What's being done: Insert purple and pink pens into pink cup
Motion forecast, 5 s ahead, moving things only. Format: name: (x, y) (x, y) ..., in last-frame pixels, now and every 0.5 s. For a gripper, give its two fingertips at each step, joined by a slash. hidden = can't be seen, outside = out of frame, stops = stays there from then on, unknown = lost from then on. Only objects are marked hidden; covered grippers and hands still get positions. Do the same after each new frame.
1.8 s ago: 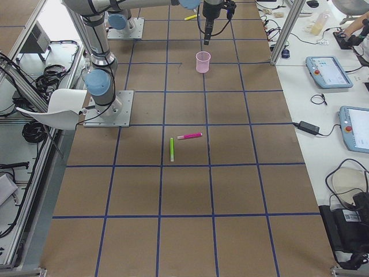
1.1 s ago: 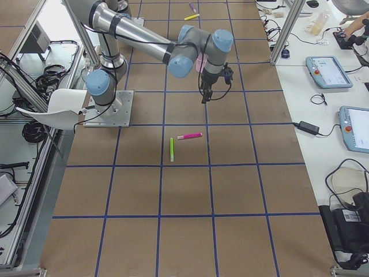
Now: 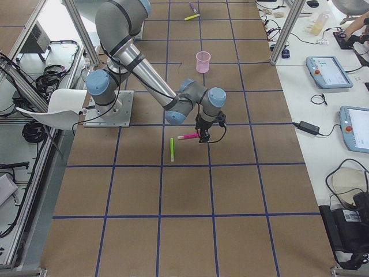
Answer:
pink pen: (190, 136) (190, 137) (191, 137) (202, 106) (210, 81) (211, 65) (213, 48) (211, 52) (208, 55) (206, 57) (204, 60)
robot's left gripper: outside outside outside/(190, 3) (197, 5)/(188, 7) (195, 7)/(190, 9) (194, 8)/(192, 8) (193, 5)/(192, 5) outside outside outside outside
robot's right gripper: (197, 130)/(200, 142) (197, 133)/(199, 141) (200, 135)/(201, 137) (214, 113)/(215, 116) (219, 63)/(220, 65) (222, 31)/(223, 33) (223, 36)/(223, 38) (220, 44)/(220, 46) (216, 48)/(217, 50) (214, 50)/(215, 52) (219, 44)/(221, 55)

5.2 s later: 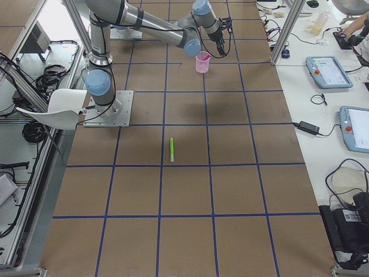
purple pen: hidden hidden (201, 44) (200, 50) (200, 56) stops
robot's left gripper: outside (204, 11)/(203, 12) (202, 32)/(201, 33) (199, 45)/(198, 45) (199, 49)/(198, 49) (202, 52)/(199, 53) (209, 43)/(195, 48) (216, 19)/(203, 27) outside/(200, 4) outside outside
robot's right gripper: (223, 45)/(224, 56) (226, 53)/(227, 65) (214, 53)/(214, 65) (211, 55)/(211, 66) (211, 55)/(211, 67) (212, 55)/(212, 67) (212, 56)/(212, 68) (213, 55)/(213, 67) (212, 50)/(212, 61) (211, 48)/(211, 60) (212, 46)/(212, 58)

